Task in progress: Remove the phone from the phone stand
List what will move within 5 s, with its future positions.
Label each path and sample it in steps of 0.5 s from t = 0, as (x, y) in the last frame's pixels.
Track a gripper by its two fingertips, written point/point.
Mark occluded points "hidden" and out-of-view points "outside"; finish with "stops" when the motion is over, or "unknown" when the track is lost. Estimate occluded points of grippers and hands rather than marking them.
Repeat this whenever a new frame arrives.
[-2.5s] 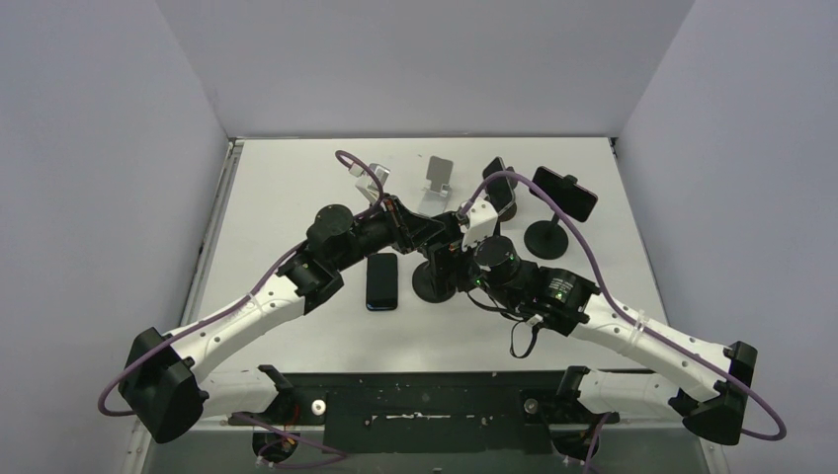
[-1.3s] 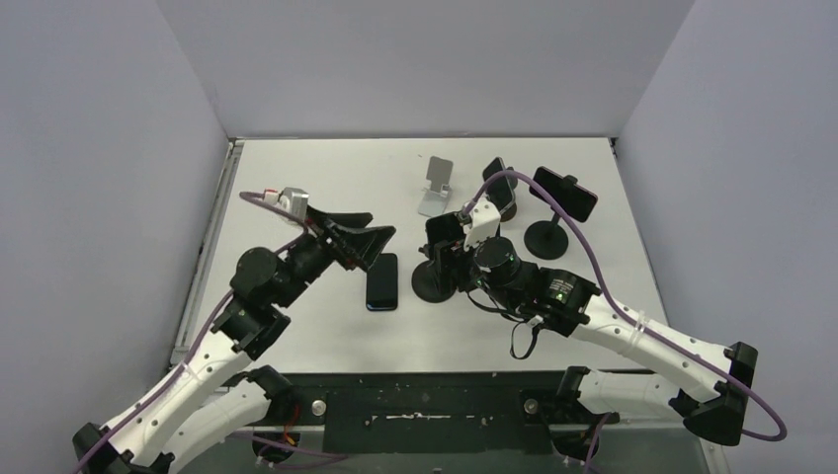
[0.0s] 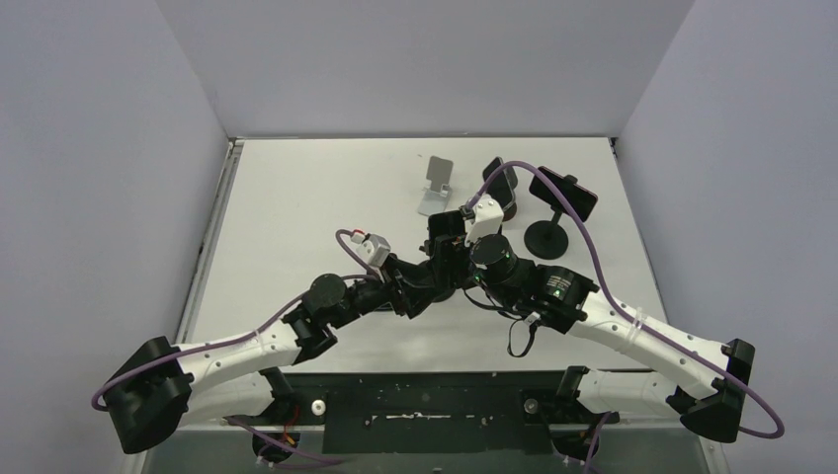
robot's left gripper: (433, 272)/(444, 285) (439, 274)/(446, 282) (444, 279)/(444, 280) (444, 277)/(445, 278) (445, 276)/(445, 277) (444, 277)/(445, 278) (444, 277)/(445, 278) (444, 277)/(445, 278) (444, 277)/(445, 278) (439, 272)/(445, 278) (422, 259)/(436, 271)
robot's right gripper: (433, 262)/(463, 253) (433, 262)/(463, 254) (430, 262)/(470, 252) (449, 233)/(491, 228) (443, 215)/(486, 208) (434, 219)/(475, 210) (426, 230)/(465, 218) stops

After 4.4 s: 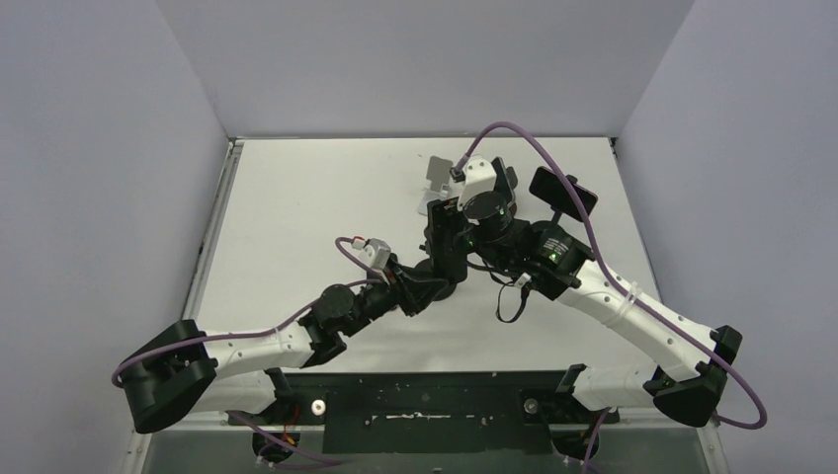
robot's left gripper: (441, 274)/(446, 279) (422, 260)/(436, 272) (425, 245)/(436, 254) (435, 247)/(440, 252) (434, 246)/(441, 251) (432, 246)/(436, 249) (431, 247)/(434, 249) stops

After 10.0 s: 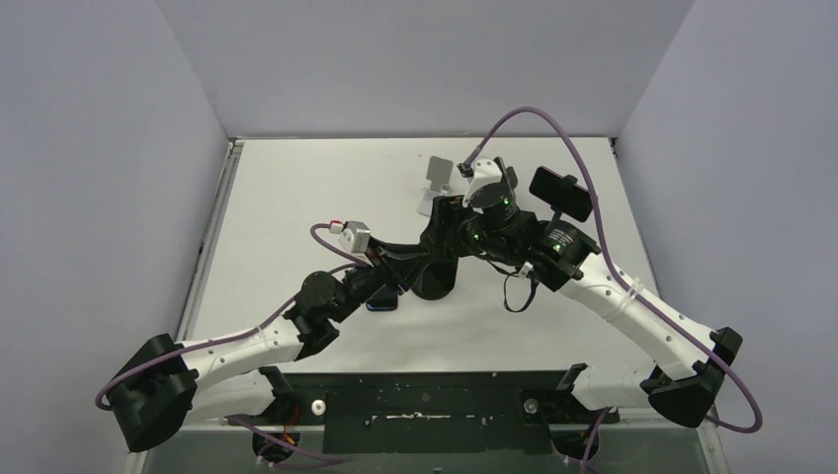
robot's left gripper: (427, 247)/(432, 251) (418, 245)/(429, 253) (419, 244)/(432, 255) (424, 244)/(427, 247) (423, 242)/(429, 248) (423, 243)/(425, 245) (419, 238)/(421, 240) stops

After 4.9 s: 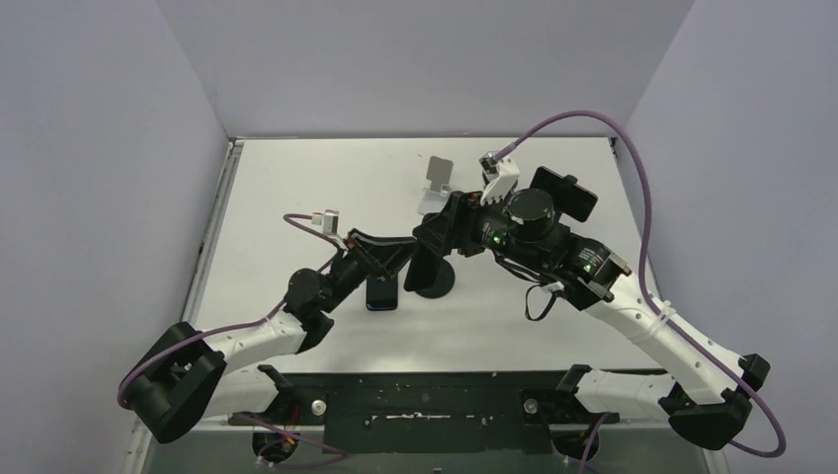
black smartphone: (426, 254) (433, 242) (427, 232) (421, 222) (418, 219) (418, 218) (413, 216) (384, 221) (350, 246) (339, 272) (345, 278)
robot's left gripper: (415, 239)/(418, 242) (393, 229)/(405, 238) (377, 206)/(398, 226) (391, 228)/(402, 239) (400, 229)/(409, 238) (408, 234)/(411, 237) (405, 234)/(406, 235) (387, 233)/(388, 234) (342, 267)/(343, 268) (334, 287)/(335, 287) (343, 290)/(344, 289)
robot's right gripper: (419, 230)/(444, 224) (434, 219)/(459, 212) (427, 200)/(453, 194) (412, 193)/(440, 188) (407, 195)/(436, 190) (407, 195)/(435, 191) (403, 195)/(432, 191) (400, 193)/(435, 187) (443, 231)/(476, 215) (438, 248)/(469, 230) (441, 259)/(470, 239)

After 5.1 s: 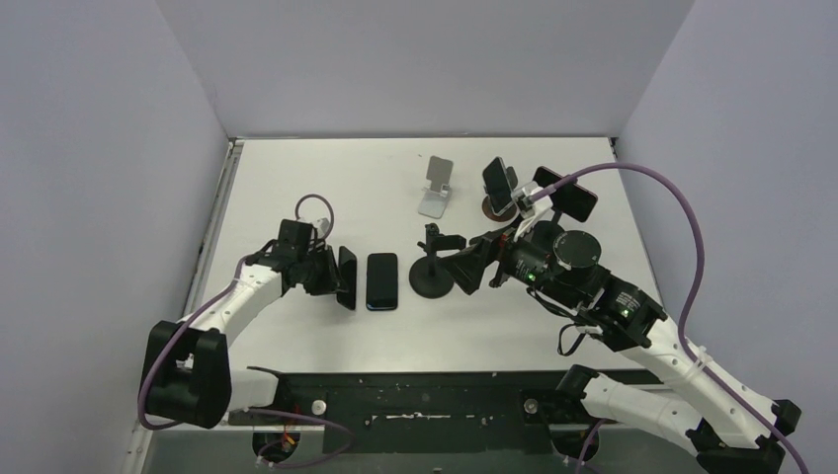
robot's left gripper: (345, 289)/(346, 289) (350, 288)/(351, 287) (346, 288)/(350, 287) (342, 288)/(347, 287) (336, 291)/(344, 288) (331, 290)/(345, 285) (336, 276)/(354, 268) (340, 275)/(357, 267) (338, 240)/(356, 236) (351, 242)/(368, 243) (352, 240)/(369, 242)
robot's right gripper: (441, 259)/(470, 240) (440, 259)/(469, 240) (443, 256)/(473, 239) (444, 256)/(475, 241) (447, 256)/(478, 241) (450, 255)/(482, 241) (451, 256)/(483, 241) (452, 258)/(485, 244) (457, 258)/(491, 245) (457, 251)/(477, 246) (458, 244)/(469, 242)

